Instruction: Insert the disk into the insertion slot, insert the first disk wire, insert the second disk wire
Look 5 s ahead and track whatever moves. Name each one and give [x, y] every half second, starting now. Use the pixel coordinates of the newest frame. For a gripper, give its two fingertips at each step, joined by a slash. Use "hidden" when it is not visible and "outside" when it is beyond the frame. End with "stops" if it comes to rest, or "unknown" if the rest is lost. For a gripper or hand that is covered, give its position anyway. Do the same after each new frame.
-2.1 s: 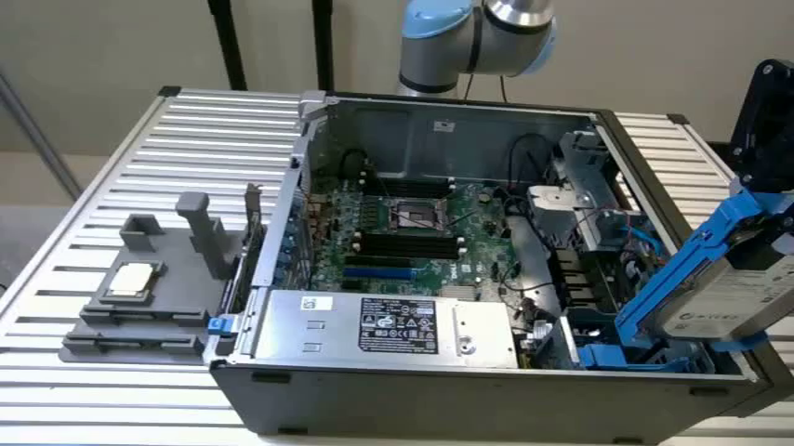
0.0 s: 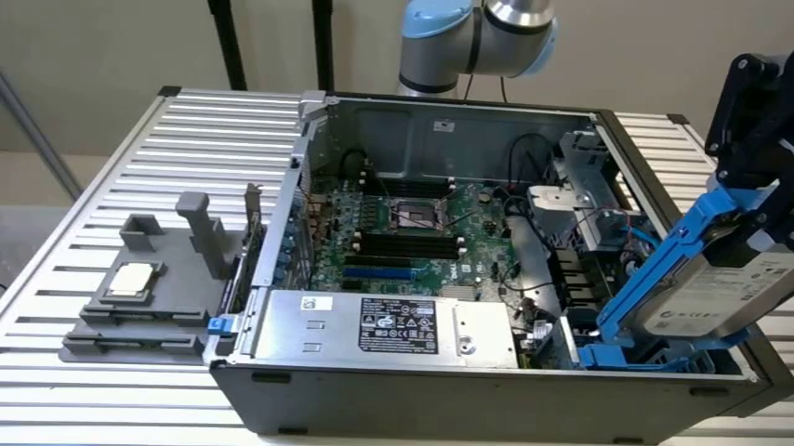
hard drive in blue caddy: [715, 273] [709, 271] [703, 269] [698, 267] [694, 266] [691, 264] [687, 262] [685, 263] [685, 266] [684, 270] [684, 274]
gripper: [700, 230]/[720, 257] [692, 227]/[711, 254] [687, 225]/[707, 251] [683, 227]/[702, 254] [679, 228]/[697, 255] [674, 224]/[692, 251] [672, 221]/[689, 248] [672, 223]/[688, 250] [672, 227]/[688, 254] [673, 231]/[690, 259] [671, 235]/[687, 263]

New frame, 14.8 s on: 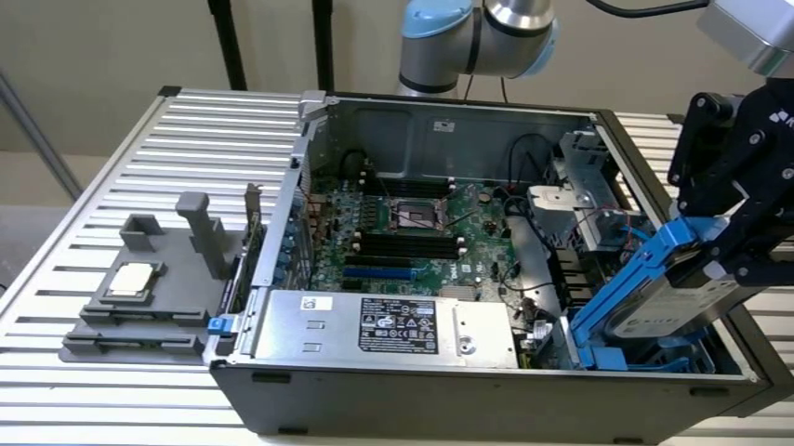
hard drive in blue caddy: [676, 285] [674, 287] [672, 288] [670, 289] [669, 288] [668, 288] [666, 287] [664, 287] stops
gripper: [667, 251]/[683, 279] [664, 254]/[680, 282] [662, 256]/[678, 284] [660, 255]/[676, 283] [658, 254]/[674, 281] [656, 252]/[672, 280] [654, 252]/[669, 280] [652, 251]/[666, 278] [649, 251]/[663, 279] [645, 253]/[659, 280] [643, 255]/[657, 282]

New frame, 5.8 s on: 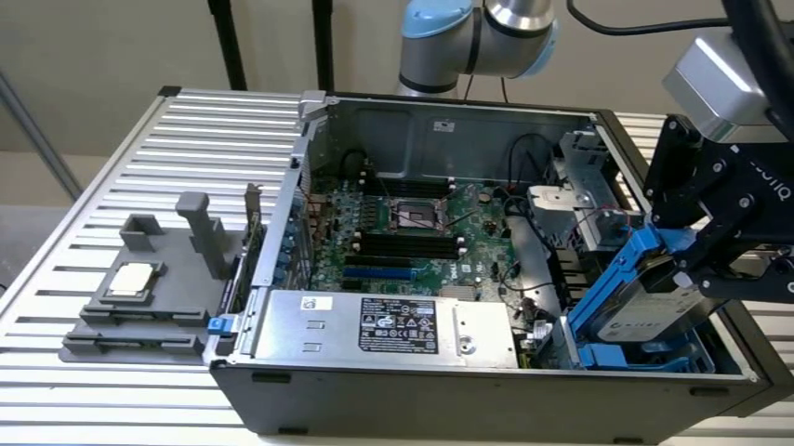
hard drive in blue caddy: [658, 291] [657, 293] [657, 294] [649, 304] [630, 326] [610, 348] stops
gripper: [642, 255]/[656, 282] [643, 254]/[657, 282] [644, 251]/[660, 280] [643, 245]/[664, 284] [641, 241]/[667, 288] [642, 240]/[668, 288] [642, 240]/[668, 288] [642, 240]/[668, 288] [642, 240]/[668, 288] [647, 250]/[663, 279] [669, 251]/[686, 280]

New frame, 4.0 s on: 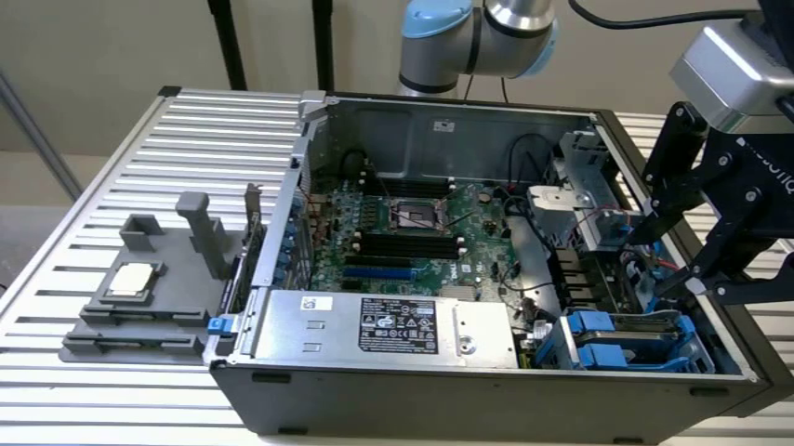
gripper: [642, 240]/[668, 288] [647, 250]/[663, 279] [669, 251]/[686, 280] [684, 255]/[701, 283] [694, 258]/[711, 286] [692, 263]/[708, 290] [686, 270]/[702, 297] [676, 276]/[692, 302] [663, 280]/[677, 306] [653, 271]/[672, 304] [643, 263]/[668, 309]

